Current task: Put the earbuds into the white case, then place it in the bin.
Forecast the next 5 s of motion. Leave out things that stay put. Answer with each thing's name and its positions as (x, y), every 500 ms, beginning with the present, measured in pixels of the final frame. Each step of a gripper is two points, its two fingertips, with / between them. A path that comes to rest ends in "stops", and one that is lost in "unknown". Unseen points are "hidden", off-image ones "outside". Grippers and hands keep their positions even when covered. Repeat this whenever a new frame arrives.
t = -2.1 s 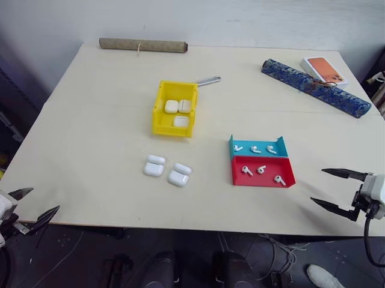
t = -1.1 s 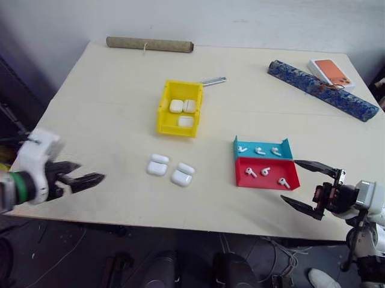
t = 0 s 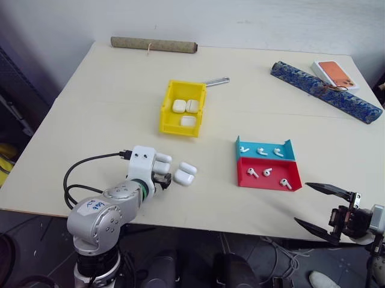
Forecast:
white earbud charging case: (161, 164) (163, 164) (165, 164) (157, 164) (167, 153) (212, 150) (221, 154) (217, 153) (219, 156) (221, 159) (221, 159)
left gripper: (150, 169)/(171, 173) (152, 167)/(173, 170) (155, 166)/(174, 168) (149, 164)/(165, 171) (162, 148)/(178, 167) (206, 141)/(223, 170) (216, 144)/(233, 175) (213, 143)/(228, 174) (215, 146)/(230, 176) (217, 149)/(232, 179) (217, 150)/(231, 179)
right gripper: (305, 183)/(294, 218) (306, 183)/(294, 218) (298, 180)/(286, 216) (291, 174)/(280, 210) (306, 166)/(291, 198) (332, 165)/(314, 193) (317, 167)/(303, 190) (289, 170)/(282, 185) (287, 176)/(283, 189) (287, 179)/(284, 190) (287, 179)/(285, 188)

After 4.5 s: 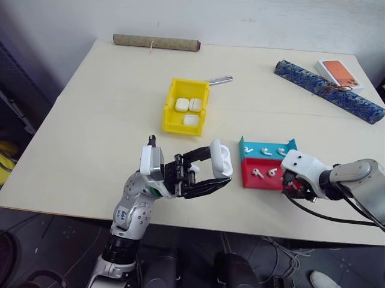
white earbud charging case: (221, 159) (221, 159) (220, 160) (214, 158) (207, 133) (212, 130) (213, 131) (204, 143) (199, 146) (194, 148) (196, 150)
white earbud: hidden hidden hidden (285, 164) (253, 113) (226, 117) (222, 121) (209, 139) (204, 141) (198, 143) (200, 145)
white earbud: (282, 152) (281, 150) (281, 149) (281, 149) (278, 148) hidden hidden (277, 146) stops
left gripper: (217, 149)/(232, 179) (217, 150)/(231, 179) (216, 151)/(230, 181) (210, 149)/(224, 178) (203, 130)/(218, 155) (207, 129)/(221, 153) (208, 129)/(223, 155) (200, 139)/(213, 166) (195, 141)/(208, 166) (190, 143)/(204, 167) (192, 145)/(207, 169)
right gripper: (287, 179)/(284, 190) (287, 179)/(285, 188) (288, 179)/(286, 184) (283, 160)/(281, 167) (251, 105)/(248, 116) (224, 108)/(220, 120) (226, 110)/(222, 128) (268, 112)/(257, 148) (280, 115)/(270, 140) (292, 117)/(283, 131) (278, 131)/(275, 143)

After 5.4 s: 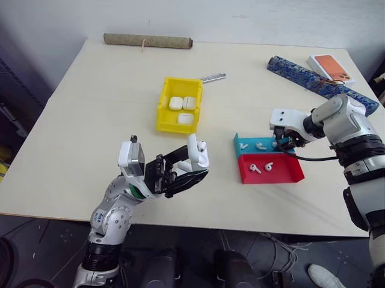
white earbud charging case: (198, 152) (197, 152) (197, 152) (202, 140) (214, 129) (217, 128) (217, 127) (211, 130) (203, 151) (188, 136) (173, 122)
white earbud: (201, 146) (200, 147) (200, 147) (206, 134) (217, 124) (220, 121) (219, 120) (215, 117) hidden hidden hidden
white earbud: (276, 145) (273, 145) (273, 145) (271, 104) (236, 112) (225, 125) (223, 128) (219, 129) hidden hidden hidden
left gripper: (194, 147)/(209, 170) (192, 148)/(208, 170) (192, 148)/(208, 170) (197, 136)/(213, 160) (209, 125)/(225, 149) (213, 124)/(229, 147) (212, 123)/(229, 146) (206, 125)/(222, 146) (198, 142)/(210, 165) (181, 131)/(196, 148) (165, 119)/(182, 131)
right gripper: (276, 139)/(276, 149) (274, 140)/(273, 149) (274, 141)/(273, 149) (271, 100)/(268, 109) (238, 106)/(233, 116) (227, 118)/(223, 130) (229, 122)/(227, 138) (240, 132)/(248, 159) (251, 133)/(249, 153) (270, 131)/(262, 148) (290, 129)/(276, 144)

